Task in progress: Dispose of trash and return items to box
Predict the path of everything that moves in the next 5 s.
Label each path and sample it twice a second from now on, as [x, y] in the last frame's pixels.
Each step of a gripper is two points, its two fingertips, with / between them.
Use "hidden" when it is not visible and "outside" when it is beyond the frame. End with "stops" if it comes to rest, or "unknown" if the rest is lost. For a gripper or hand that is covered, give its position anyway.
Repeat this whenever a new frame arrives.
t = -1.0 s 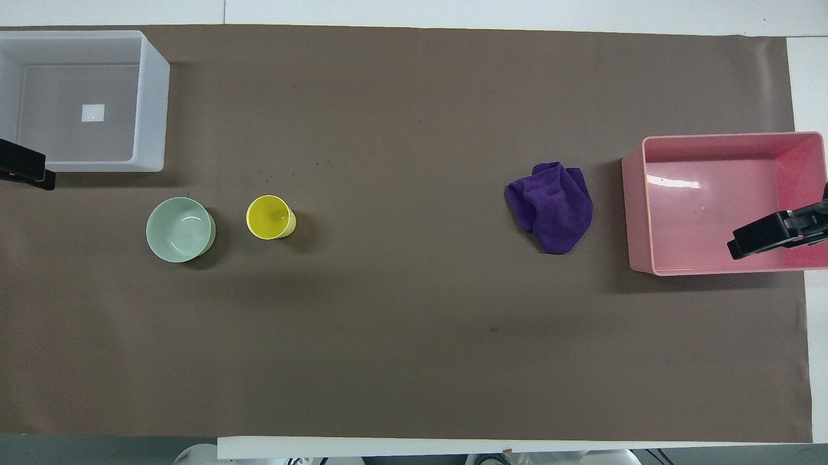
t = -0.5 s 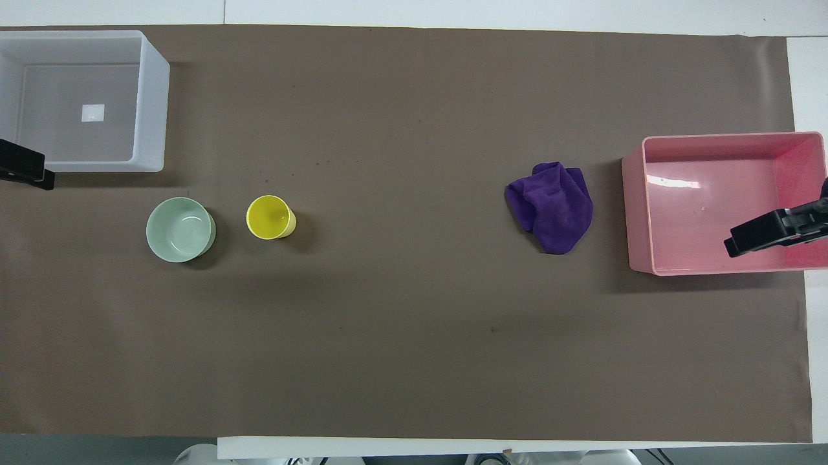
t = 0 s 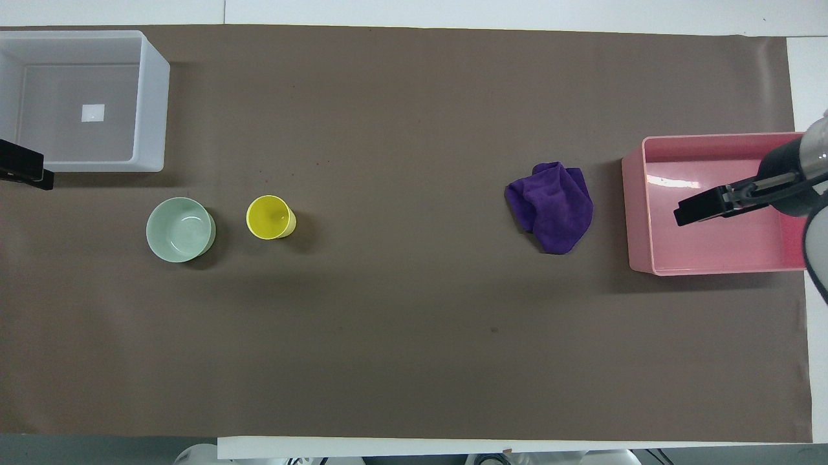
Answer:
purple cloth: [551, 207] [551, 207] [551, 207] [551, 205] [570, 199] [634, 197] [736, 206] [719, 220] [689, 220] stops
pale green bowl: [180, 229] [180, 229] [180, 229] [180, 229] [180, 229] [185, 228] [189, 210] [107, 138] [103, 107] [110, 110] [110, 110]
robot's left gripper: [43, 180]/outside [64, 181]/outside [115, 222]/[54, 226] [129, 224]/[71, 230] [134, 227]/[77, 234] [176, 219]/[131, 229] [170, 212]/[159, 215] [86, 158]/[85, 158] [75, 118]/[73, 119] [83, 101]/[51, 118] [251, 221]/[200, 233]
robot's right gripper: [741, 204]/[680, 217] [631, 183]/[580, 196] [577, 184]/[533, 194] [557, 188]/[531, 194] [567, 179]/[561, 180] [629, 171]/[622, 172] [742, 180]/[735, 181] [728, 201]/[723, 202] [710, 197]/[687, 202] [705, 180]/[656, 188] [719, 189]/[660, 194]

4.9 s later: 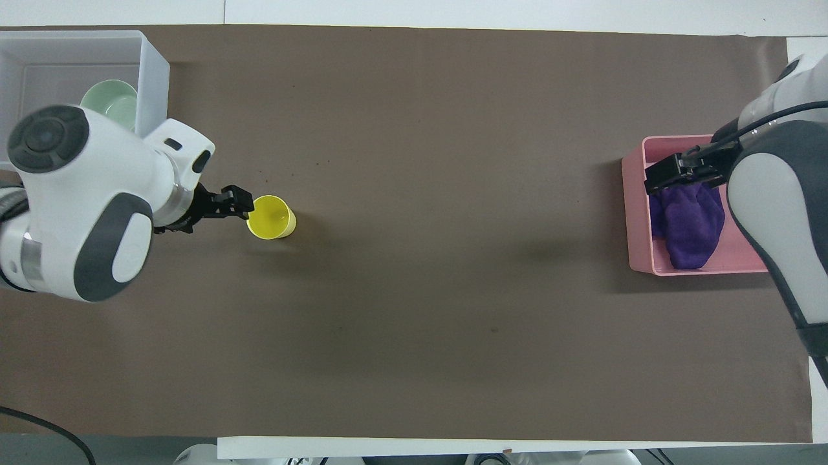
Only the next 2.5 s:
yellow cup: [270, 217] [270, 220] [257, 196] [138, 127] [73, 93] [97, 106]
robot's left gripper: [235, 205]/[183, 218] [265, 230]/[230, 240] [235, 207]/[233, 208] [118, 131]/[116, 132] [41, 99]/[40, 101] [70, 101]/[52, 113]
robot's right gripper: [706, 182]/[650, 188] [772, 239]/[704, 245] [799, 252]/[732, 265] stops

